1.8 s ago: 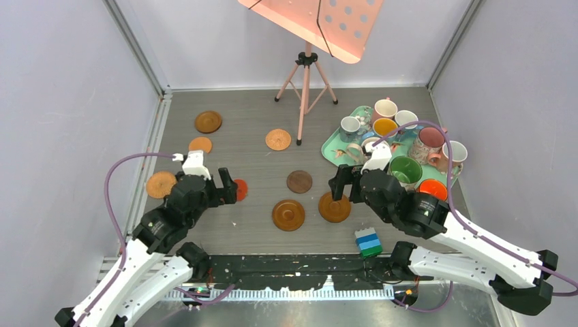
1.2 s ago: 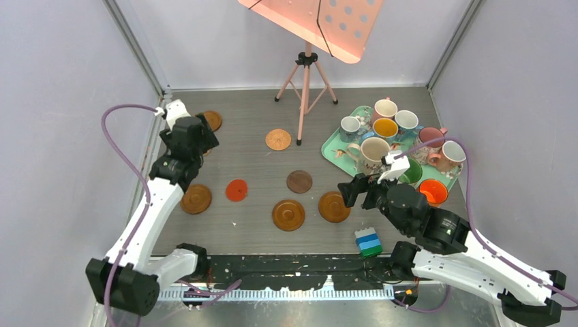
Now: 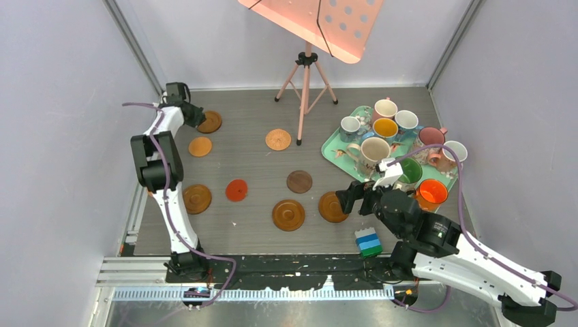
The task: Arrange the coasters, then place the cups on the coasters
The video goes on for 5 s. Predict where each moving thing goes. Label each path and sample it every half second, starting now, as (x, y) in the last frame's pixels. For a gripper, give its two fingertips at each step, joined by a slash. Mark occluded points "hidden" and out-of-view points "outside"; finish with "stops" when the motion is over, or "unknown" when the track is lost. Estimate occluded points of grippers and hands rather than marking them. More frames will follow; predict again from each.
brown wooden coaster: (209, 121) (209, 121) (209, 121) (209, 121) (209, 121) (211, 123) (221, 128) (230, 130) stops
robot's left gripper: (204, 119)/(204, 118) (213, 127)/(213, 126) (222, 132)/(223, 132) (213, 123)/(213, 123) (210, 122)/(210, 121) (216, 126)/(216, 125) (230, 128)/(230, 128) (244, 128)/(244, 127) (272, 130)/(273, 129) (275, 141)/(276, 141) (271, 147)/(271, 147)
robot's right gripper: (337, 192)/(362, 187) (338, 190)/(363, 185) (347, 190)/(371, 187) (348, 191)/(372, 189) (347, 190)/(371, 188) (347, 189)/(371, 187) (354, 190)/(376, 190) stops

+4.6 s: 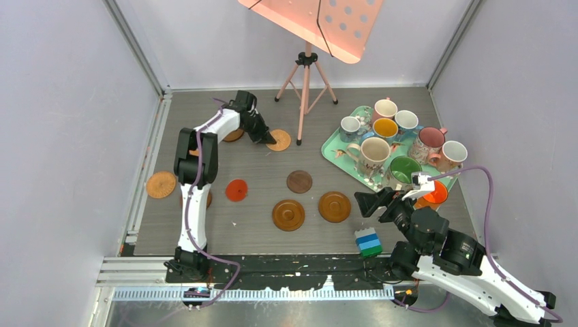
light orange woven coaster: (278, 139) (271, 147) (258, 150) (249, 149) stops
robot's left gripper: (275, 142)/(275, 142) (268, 150)/(269, 149) (252, 151)/(253, 151) (245, 151)/(246, 151) (249, 153)/(249, 152) (245, 145)/(247, 142) (206, 137)/(215, 125) (200, 146)/(207, 134) (204, 150)/(210, 138) (206, 151)/(211, 140) (213, 152)/(217, 143)

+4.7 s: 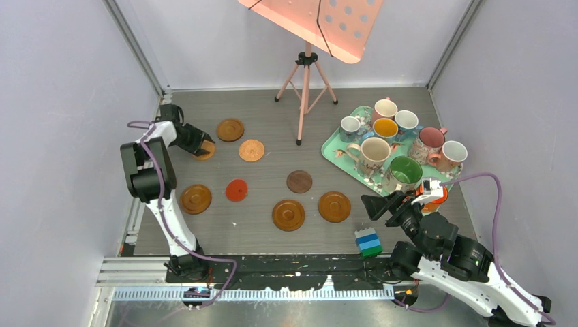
robot's left gripper: (209, 151)/(214, 142) (215, 153)/(220, 144) (203, 156)/(209, 146) (201, 163)/(204, 155) (205, 161)/(207, 156) (211, 158)/(213, 155) (210, 149)/(212, 146) (213, 153)/(214, 149) (214, 155)/(216, 152) (234, 142)/(235, 139) (252, 148)/(253, 146)

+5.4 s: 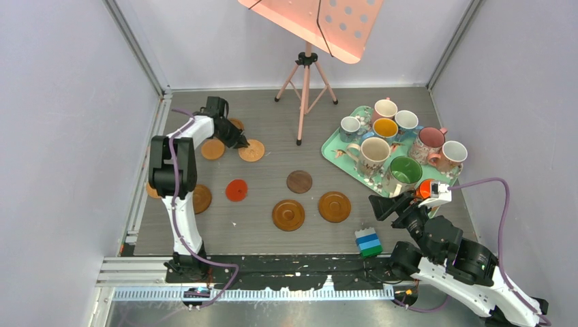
brown wooden coaster: (196, 199) (196, 199) (196, 199) (196, 199) (196, 199) (196, 199) (200, 197) (208, 191) (217, 186) (223, 182) (225, 180)
small red coaster: (237, 190) (237, 190) (237, 190) (237, 190) (237, 190) (237, 190) (238, 190) (242, 189) (246, 189) stops
robot's left gripper: (246, 145)/(247, 144) (242, 149)/(243, 148) (240, 148)/(241, 147) (223, 137)/(229, 130) (187, 184)/(195, 174) (194, 194)/(201, 184) (204, 192)/(210, 183) (218, 187)/(224, 178) (228, 180)/(235, 172) (235, 170)/(242, 162) (236, 162)/(243, 155)

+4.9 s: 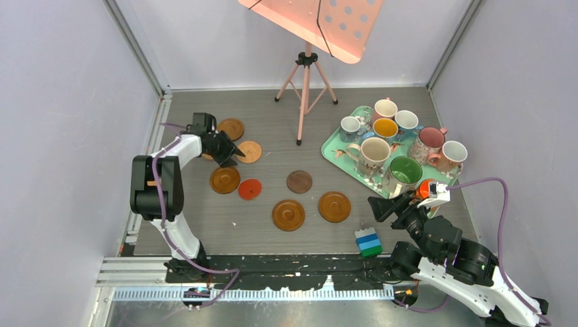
small red coaster: (250, 189) (250, 189) (250, 189) (250, 189) (250, 189) (250, 189) (251, 189) (253, 188) (258, 186) (260, 182) (260, 179)
robot's left gripper: (237, 162)/(244, 155) (220, 173)/(230, 165) (220, 192)/(229, 184) (220, 191)/(228, 183) (224, 186)/(231, 179) (228, 190)/(237, 182) (237, 200)/(245, 192) (244, 193)/(250, 187) (252, 195)/(260, 188) (259, 195)/(267, 187) (260, 189)/(269, 182)

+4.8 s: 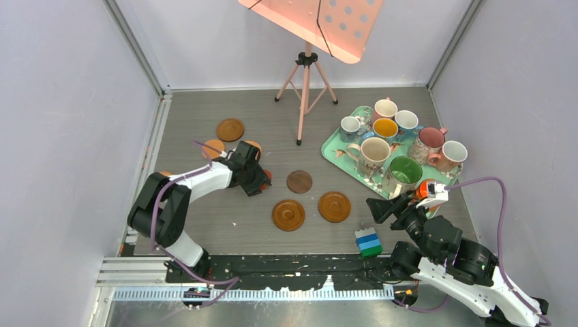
robot's left gripper: (260, 190)/(269, 183) (261, 184)/(270, 177) (245, 172)/(255, 164) (185, 166)/(185, 166) (160, 180)/(161, 180) (167, 183)/(167, 183) (169, 181)/(169, 181) (171, 181)/(171, 181) (160, 185)/(160, 185) (164, 186)/(164, 186) (169, 184)/(169, 184)

